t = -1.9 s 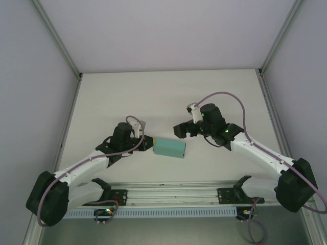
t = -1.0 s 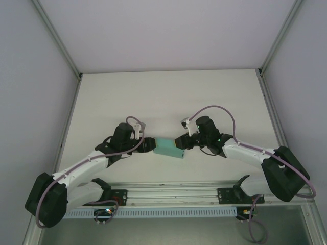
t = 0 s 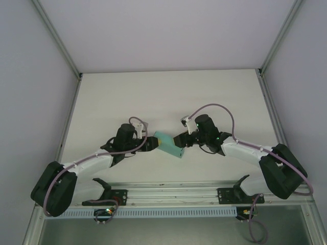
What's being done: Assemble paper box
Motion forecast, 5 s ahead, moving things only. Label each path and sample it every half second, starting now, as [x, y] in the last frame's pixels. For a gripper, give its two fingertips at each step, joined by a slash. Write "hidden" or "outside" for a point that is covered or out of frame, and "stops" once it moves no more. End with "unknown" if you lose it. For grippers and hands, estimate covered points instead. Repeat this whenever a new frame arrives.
robot's left gripper: [155, 140]/[160, 139] [148, 142]/[157, 141] [136, 139]/[151, 137] [145, 134]/[156, 132] [150, 134]/[156, 133] [150, 134]/[156, 133] [144, 126]/[157, 124] [153, 128]/[156, 127] stops
robot's right gripper: [173, 139]/[179, 136] [169, 137]/[178, 127] [167, 150]/[174, 137] [170, 151]/[175, 141] [170, 150]/[177, 137] [178, 138]/[188, 131] [177, 137]/[186, 132] [177, 137]/[186, 131] [179, 142]/[188, 136] [180, 142]/[185, 139] [181, 139]/[185, 138]

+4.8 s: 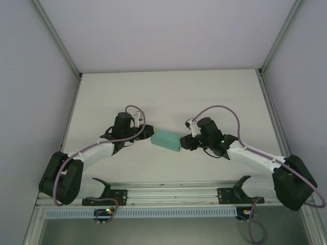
robot's left gripper: [153, 128]/[155, 128] [153, 128]/[155, 128] [152, 128]/[156, 129] [151, 128]/[158, 129] [148, 125]/[161, 128] [152, 132]/[158, 133] [156, 129]/[156, 129] [155, 128]/[159, 128] [137, 117]/[152, 117] [115, 132]/[130, 127] [114, 133]/[130, 128]
robot's right gripper: [181, 140]/[184, 138] [182, 139]/[185, 137] [183, 137]/[188, 135] [182, 137]/[192, 132] [180, 134]/[192, 128] [181, 135]/[187, 132] [183, 133]/[186, 133] [180, 134]/[190, 130] [172, 139]/[182, 126] [170, 144]/[176, 130] [174, 133]/[176, 127]

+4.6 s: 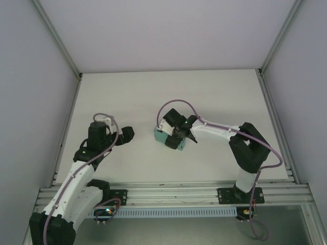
teal paper box: [170, 138] hidden [181, 125] [180, 126] [181, 127] [183, 126] [185, 126] [186, 124] [183, 126] [180, 130] [180, 129]
robot's left gripper: [114, 131]/[130, 127] [114, 133]/[130, 128] [115, 133]/[130, 128] [114, 131]/[130, 126] [154, 131]/[162, 131] [176, 129]/[181, 129] [175, 128]/[181, 127] [174, 124]/[179, 122] [173, 123]/[178, 122] [155, 122]/[172, 121] [143, 123]/[159, 121]
robot's right gripper: [170, 142]/[176, 129] [177, 130]/[180, 124] [179, 132]/[181, 119] [175, 140]/[180, 122] [181, 111]/[195, 100] [178, 119]/[188, 115] [180, 120]/[188, 119] [181, 118]/[188, 118] [181, 118]/[190, 119] [183, 119]/[198, 118] [194, 123]/[209, 124]

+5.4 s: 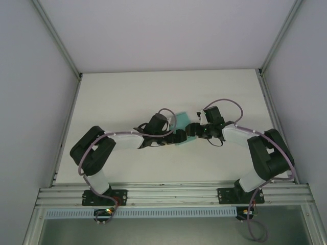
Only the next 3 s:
robot's left gripper: [175, 138]/[188, 136] [176, 137]/[183, 135] [178, 133]/[178, 133] [172, 135]/[180, 134] [140, 119]/[157, 116] [90, 129]/[108, 125] [89, 118]/[107, 115]
robot's right gripper: [186, 131]/[195, 132] [186, 130]/[191, 131] [187, 129]/[191, 130] [185, 130]/[194, 132] [196, 117]/[211, 117] [220, 125]/[238, 125] [218, 109]/[236, 109]

